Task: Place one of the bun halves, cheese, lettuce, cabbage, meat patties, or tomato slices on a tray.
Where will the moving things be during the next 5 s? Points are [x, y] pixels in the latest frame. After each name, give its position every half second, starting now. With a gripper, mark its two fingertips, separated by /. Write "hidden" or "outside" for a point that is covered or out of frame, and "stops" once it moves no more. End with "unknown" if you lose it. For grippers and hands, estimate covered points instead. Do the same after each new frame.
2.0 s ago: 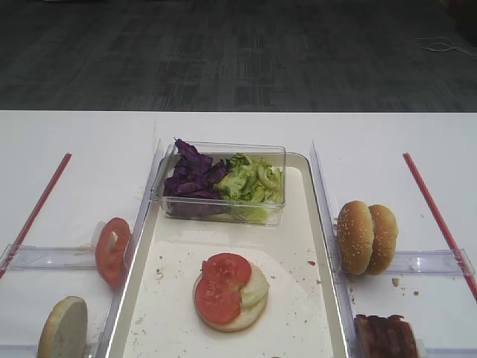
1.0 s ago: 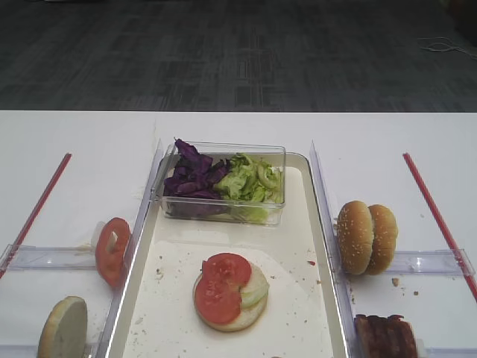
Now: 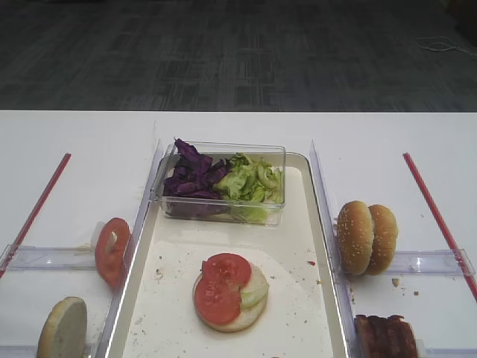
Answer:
purple cabbage shreds: [192, 181] [192, 181] [192, 181] [192, 181] [192, 181] [192, 181] [192, 181] [192, 183] [192, 185] [192, 186] [191, 162]
robot's left gripper: outside outside outside/[14, 218] [22, 167]/[61, 167] [38, 154]/[76, 153] [163, 161]/[197, 169] [186, 172]/[218, 182] [184, 182]/[210, 192] [189, 189]/[201, 194] [192, 190]/[193, 191] [190, 159]/[191, 159]

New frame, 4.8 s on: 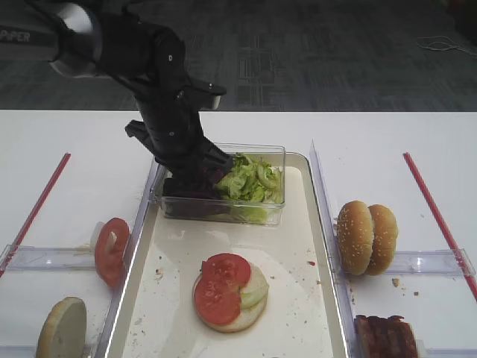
purple cabbage shreds: [192, 177] [189, 139] [179, 155] [157, 188] [140, 213] hidden hidden hidden hidden hidden hidden
robot's left gripper: [191, 181]/[193, 182] [185, 141]/[187, 141] [173, 157]/[175, 157] [132, 212]/[133, 213] [157, 221]/[158, 222] [214, 265]/[215, 267] [219, 277]/[220, 279] [226, 284]/[227, 285] [223, 277]/[224, 278] stops

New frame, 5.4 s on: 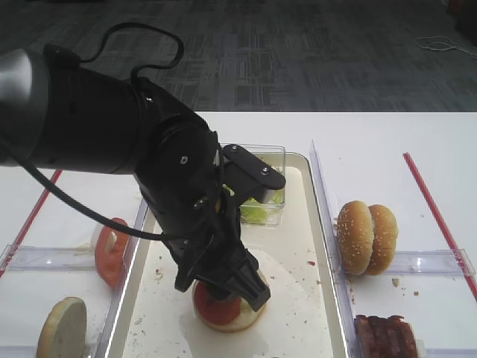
robot's left gripper: [209, 266]/[236, 292] [209, 255]/[241, 284] [219, 176]/[256, 204] [115, 138]/[151, 154] outside/[3, 135] outside/[12, 137] outside outside outside outside outside

